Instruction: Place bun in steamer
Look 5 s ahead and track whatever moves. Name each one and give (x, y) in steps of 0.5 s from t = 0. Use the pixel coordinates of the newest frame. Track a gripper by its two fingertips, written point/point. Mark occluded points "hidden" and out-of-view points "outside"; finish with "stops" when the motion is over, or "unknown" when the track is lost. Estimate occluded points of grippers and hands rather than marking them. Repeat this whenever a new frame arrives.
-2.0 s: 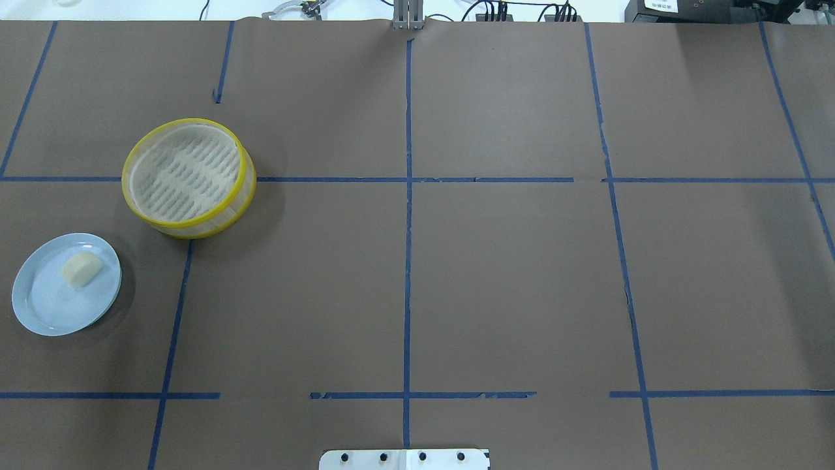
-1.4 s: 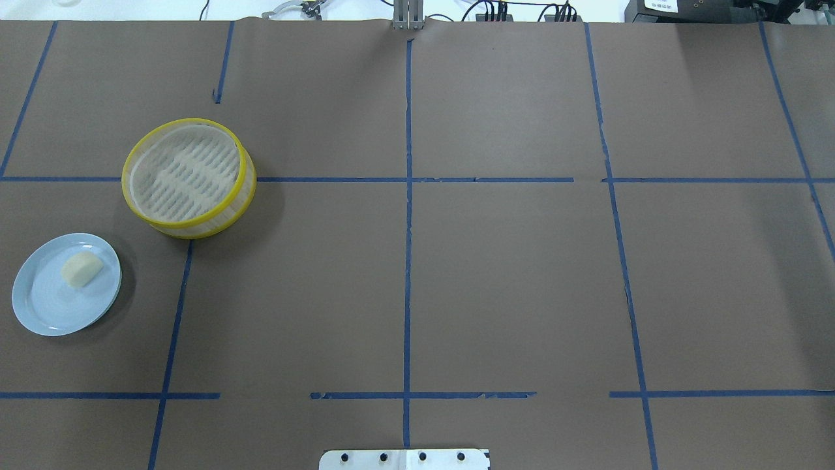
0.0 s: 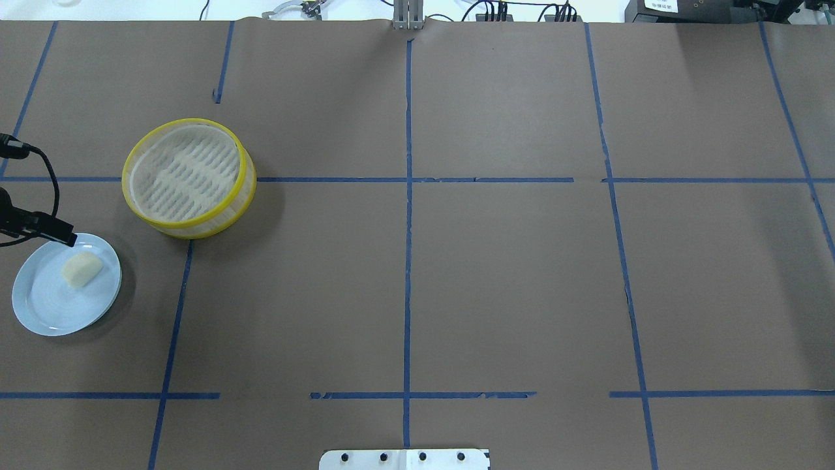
white bun: (82, 269) (82, 269) (82, 269) (82, 269) (82, 269) (85, 270) (87, 269) (86, 267) (75, 256) (71, 235) (107, 197)
black robot gripper: (74, 242)/(52, 231) (85, 262)/(62, 250) (94, 276)/(70, 264) (97, 277)/(73, 265) (100, 278)/(76, 266) (99, 277)/(78, 266) (94, 275)/(79, 267) (93, 272)/(79, 263) (81, 262)/(67, 252) (77, 241)/(62, 231) (113, 202)/(98, 192)

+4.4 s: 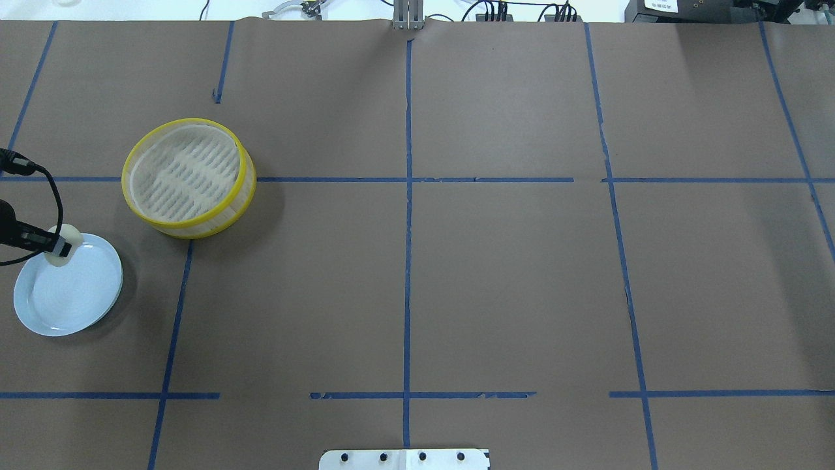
white bun: (63, 244) (99, 207) (135, 169) (169, 159) (186, 174) (190, 180) stops
black robot gripper: (68, 251)/(54, 240) (104, 212)/(89, 202) (141, 173)/(125, 163) (176, 163)/(160, 154) (193, 177)/(178, 169) (199, 183)/(178, 174) (202, 177)/(178, 166) outside outside outside outside

